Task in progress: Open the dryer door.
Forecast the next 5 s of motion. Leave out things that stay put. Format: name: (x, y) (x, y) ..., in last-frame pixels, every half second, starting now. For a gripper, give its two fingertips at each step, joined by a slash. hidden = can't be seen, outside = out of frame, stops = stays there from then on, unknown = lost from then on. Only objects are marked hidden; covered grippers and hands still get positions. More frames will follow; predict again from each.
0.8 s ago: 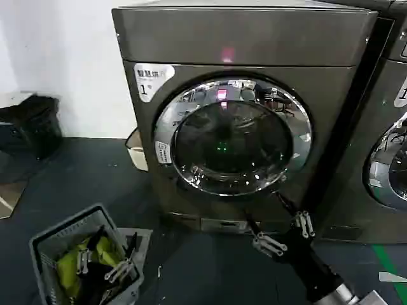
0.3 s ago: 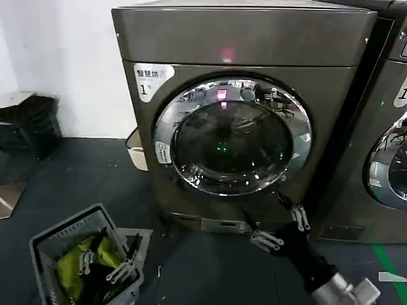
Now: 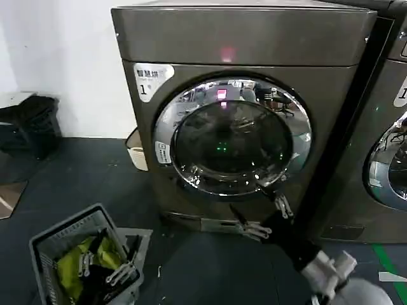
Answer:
round glass dryer door: (232, 137) (232, 137) (232, 137) (232, 137) (232, 137) (233, 142) (235, 157) (238, 172) (253, 189) (281, 205) (347, 214)
robot's left gripper: (106, 237)/(135, 243) (105, 242)/(134, 247) (107, 243)/(136, 248) (104, 242)/(133, 246) (99, 238)/(128, 242) (85, 226)/(113, 228) (65, 197)/(91, 200) (119, 181)/(135, 189) (179, 166)/(192, 178) (236, 179)/(247, 197) (277, 192)/(289, 214)
robot's right gripper: (225, 201)/(247, 182) (205, 183)/(222, 165) (178, 176)/(194, 159) (157, 172)/(172, 155) (147, 169)/(162, 154) (142, 182)/(156, 166) (158, 222)/(164, 198) (193, 270)/(193, 235) (255, 244)/(264, 213) (406, 208)/outside outside

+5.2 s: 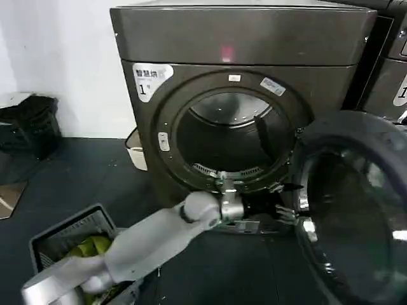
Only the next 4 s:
round glass dryer door: (364, 212) (378, 193) (388, 180) stops
robot's left gripper: (294, 192)/(307, 215) (314, 181)/(331, 204) (317, 175)/(335, 196) (264, 160)/(281, 181) (187, 182)/(198, 206) (129, 198)/(134, 225) (71, 216)/(61, 245) (63, 219)/(51, 248) (61, 229)/(46, 258)

